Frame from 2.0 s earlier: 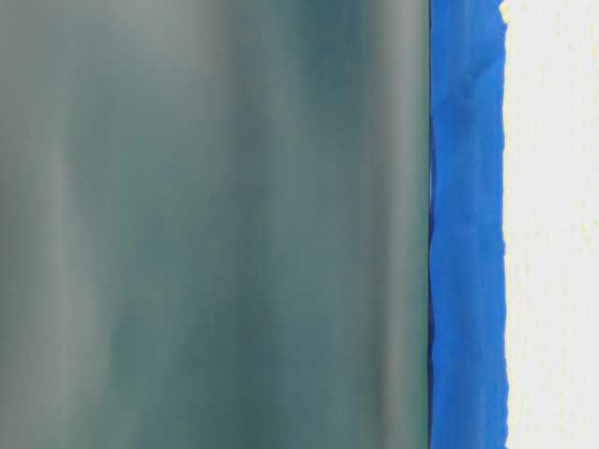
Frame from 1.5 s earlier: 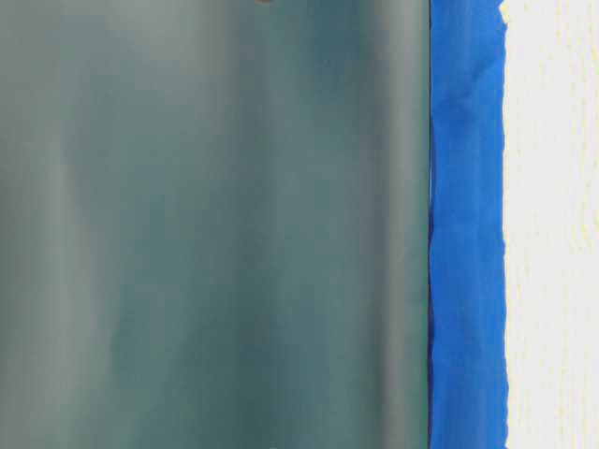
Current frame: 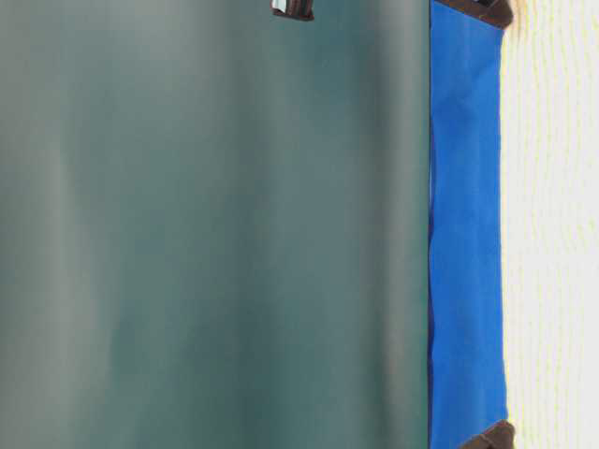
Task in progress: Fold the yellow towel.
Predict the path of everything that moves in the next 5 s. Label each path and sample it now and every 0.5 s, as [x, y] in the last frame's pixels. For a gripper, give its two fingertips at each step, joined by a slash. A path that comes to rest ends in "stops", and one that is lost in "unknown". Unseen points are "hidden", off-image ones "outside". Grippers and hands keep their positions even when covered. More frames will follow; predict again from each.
yellow striped towel: [551, 224] [540, 224] [528, 224] [516, 224] [546, 224] [569, 226] [581, 227] [590, 224] stops
left gripper: [510, 424]/[514, 430] [481, 425]/[486, 432] [452, 426]/[458, 433] [430, 434]/[440, 442] outside outside outside outside outside outside outside
right gripper: [504, 26]/[511, 20] [478, 20]/[485, 14] [452, 14]/[459, 8] outside outside outside outside outside outside outside outside

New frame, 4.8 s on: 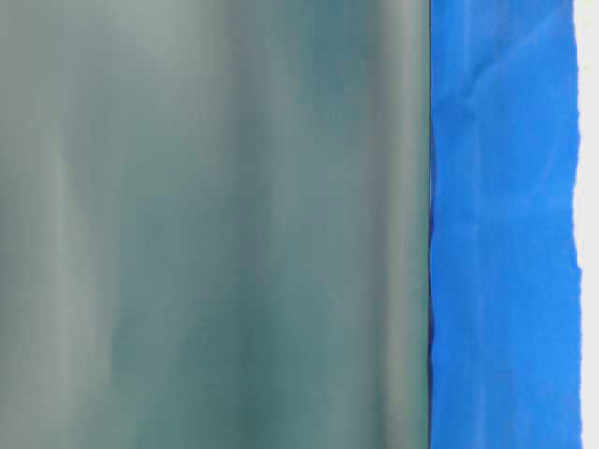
yellow striped towel: [589, 224] [586, 219] [544, 223] [509, 232] [496, 241] [483, 249] [476, 213] [475, 147] [473, 81] [489, 71] [509, 135]
left gripper: outside outside outside outside outside [369, 349]/[380, 360] outside outside outside outside [544, 68]/[561, 78]
right gripper: outside outside outside outside outside [357, 95]/[363, 90] outside outside outside outside [383, 209]/[388, 203]

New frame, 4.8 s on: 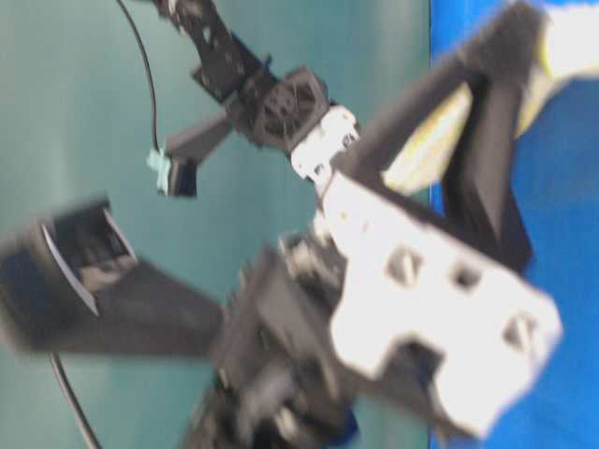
yellow striped towel: [501, 98] [524, 196] [521, 207] [532, 236] [535, 242] [535, 241] [535, 241] [535, 241] [535, 241] [535, 241] [528, 241]
left gripper: [524, 7]/[541, 17] [577, 169]/[595, 180] [585, 203]/[597, 243] [488, 262]/[519, 302] [345, 309]/[368, 329] [313, 341]/[331, 352] [351, 323]/[366, 332] [400, 294]/[410, 301] [434, 287]/[442, 293] [457, 294]/[464, 299] [446, 295]/[451, 301]
right gripper: [384, 190]/[388, 184] [382, 240]/[387, 235] [383, 241]/[389, 235] [385, 238]/[392, 233] [330, 183]/[339, 178] [309, 129]/[321, 123] [349, 140]/[361, 134] [402, 166]/[410, 160] [436, 177]/[444, 171] [459, 180]/[465, 173] [455, 181]/[461, 175]

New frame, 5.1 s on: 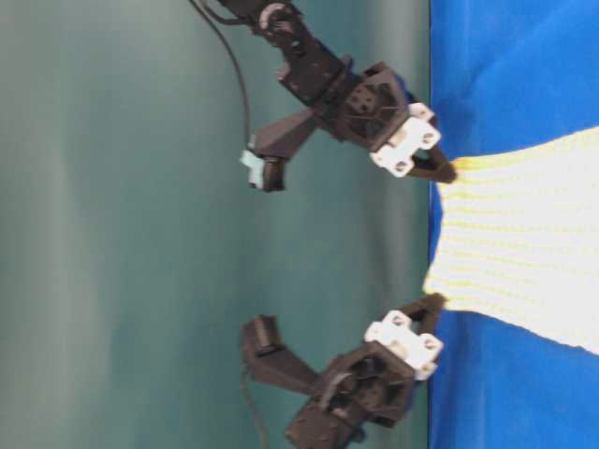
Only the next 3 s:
yellow striped towel: [525, 240] [511, 240] [512, 237] [522, 236] [541, 237] [560, 239] [571, 239]
left gripper: [438, 295]/[444, 300] [412, 298]/[419, 303] [432, 321]/[441, 327] [452, 338]/[462, 345] outside outside outside
right gripper: [450, 181]/[457, 175] [421, 182]/[427, 176] [434, 167]/[442, 160] [449, 155]/[459, 148] outside outside outside

